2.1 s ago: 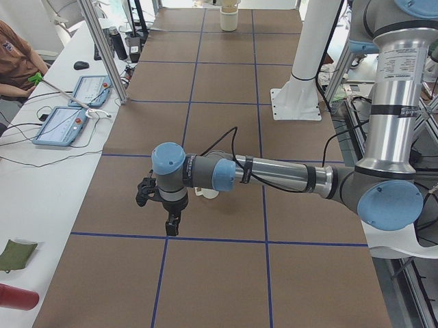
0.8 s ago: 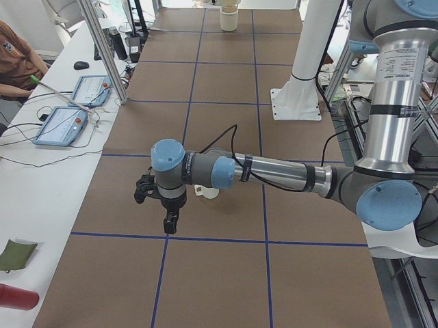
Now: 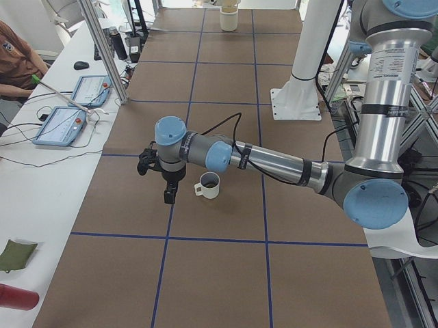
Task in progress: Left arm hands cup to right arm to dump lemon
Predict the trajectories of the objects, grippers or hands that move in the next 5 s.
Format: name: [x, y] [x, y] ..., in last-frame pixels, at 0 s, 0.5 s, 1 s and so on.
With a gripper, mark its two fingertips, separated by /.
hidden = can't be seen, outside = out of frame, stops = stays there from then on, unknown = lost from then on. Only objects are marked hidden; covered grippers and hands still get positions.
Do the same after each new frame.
white mug: [208, 186] [208, 186] [208, 186] [208, 186] [208, 186] [206, 179] [204, 173] [201, 166] [194, 148] [187, 129] [183, 113]
reacher stick with green handle: [66, 96] [64, 97] [63, 97] [62, 98] [62, 99] [63, 99] [64, 100] [65, 100] [62, 99] [59, 99] [55, 94]
robot's left gripper: [173, 201]/[179, 180] [197, 194]/[197, 174] [209, 197]/[208, 178] [211, 200]/[210, 182] [212, 201]/[212, 184] [209, 198]/[209, 188] [210, 187]/[210, 186] [204, 171]/[204, 170] [197, 148]/[197, 147] [190, 132]/[190, 131] [185, 104]/[185, 104]
robot's right gripper: [213, 3]/outside [213, 3]/outside [213, 3]/outside [214, 3]/outside [213, 3]/outside [213, 3]/outside [213, 3]/outside [206, 5]/[205, 1] [196, 13]/[195, 8] [191, 31]/[190, 26] [188, 42]/[184, 36]

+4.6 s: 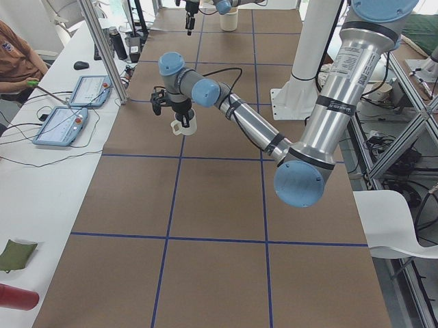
white mug: [185, 124] [182, 109] [179, 95] [176, 80] [183, 76] [190, 74] [196, 72] [198, 70] [200, 68] stops
reacher stick with green handle: [58, 98] [54, 92] [49, 85] [44, 78] [49, 79] [56, 82] [60, 83] stops
robot's left gripper: [187, 126]/[187, 125] [185, 98]/[185, 97] [183, 81]/[183, 81] [180, 78]/[180, 77] [183, 75]/[183, 74] [194, 73]/[193, 73] [199, 71]/[199, 71] [202, 69]/[202, 69] [204, 67]/[203, 67] [206, 66]/[206, 66] [207, 66]/[206, 63]
robot's right gripper: [190, 36]/[188, 30] [188, 43]/[184, 37] [194, 52]/[188, 46] [204, 65]/[197, 57] [209, 70]/[202, 62] stops

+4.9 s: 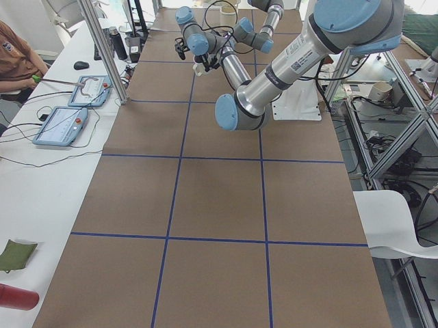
white mug: [201, 67] [197, 62] [195, 51] [200, 28] [208, 16] [219, 11] [228, 7] [229, 6] [230, 5] stops
reacher stick with green handle: [60, 83] [60, 83] [60, 84] [63, 88] [65, 90] [67, 91] stops
robot's left gripper: [207, 67]/[206, 64] [205, 65]/[200, 53] [193, 69]/[189, 56] [188, 79]/[186, 66] [187, 82]/[185, 69] stops
robot's right gripper: [206, 71]/[200, 62] [204, 69]/[198, 61] [194, 57]/[190, 48] [199, 36]/[195, 28] [214, 22]/[210, 16] [223, 16]/[220, 13] [230, 9]/[227, 9] [232, 6]/[231, 10] [231, 3]/[232, 10] outside/[231, 9] outside/[230, 7]

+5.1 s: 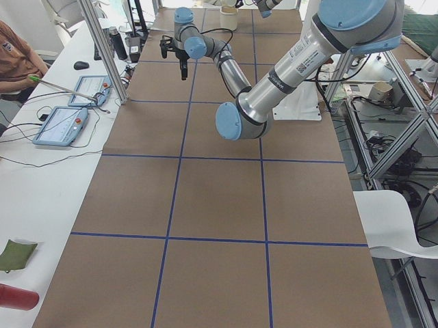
robot's right gripper: outside/[230, 7] outside/[230, 5] outside/[230, 4] outside/[229, 1] outside outside outside outside outside outside outside

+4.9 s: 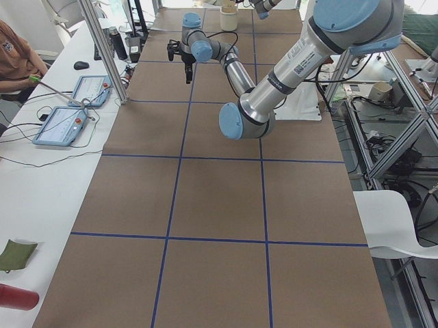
white mug: [229, 1] [229, 1] [229, 1] [229, 1] hidden [182, 3] [183, 15] [185, 33] [186, 51] [187, 59] [187, 59]
robot's left gripper: [188, 83]/[187, 71] [188, 83]/[187, 71] [189, 84]/[188, 71] [189, 84]/[188, 72] [188, 84]/[187, 71] [187, 83]/[186, 71] [182, 84]/[180, 71] [177, 80]/[175, 67] [177, 74]/[173, 59] [182, 70]/[178, 55] [189, 68]/[184, 53]
robot's right gripper: outside outside/[230, 1] outside/[228, 1] outside outside outside [178, 26]/[176, 20] [186, 52]/[183, 42] [192, 63]/[189, 51] stops

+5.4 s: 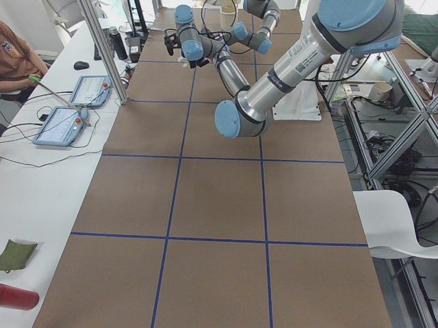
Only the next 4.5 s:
white mug: [187, 59] [187, 59] [187, 59] [187, 59] [186, 59] [182, 62] [165, 75] [148, 88] [147, 118] [153, 155]
robot's left gripper: [193, 68]/[189, 54] [195, 67]/[192, 55] [194, 66]/[192, 57] [193, 64]/[191, 58] [192, 62]/[192, 60] [191, 61]/[191, 60] [174, 63]/[174, 62] [154, 80]/[154, 80] [138, 124]/[138, 123] [153, 159]/[153, 158]
robot's right gripper: [191, 65]/[188, 53] [191, 65]/[188, 53] [191, 65]/[188, 53] [191, 65]/[188, 53] [191, 66]/[189, 54] [192, 66]/[189, 53] [192, 66]/[189, 53] [189, 64]/[186, 52] [183, 54]/[180, 44] [189, 35]/[187, 28]

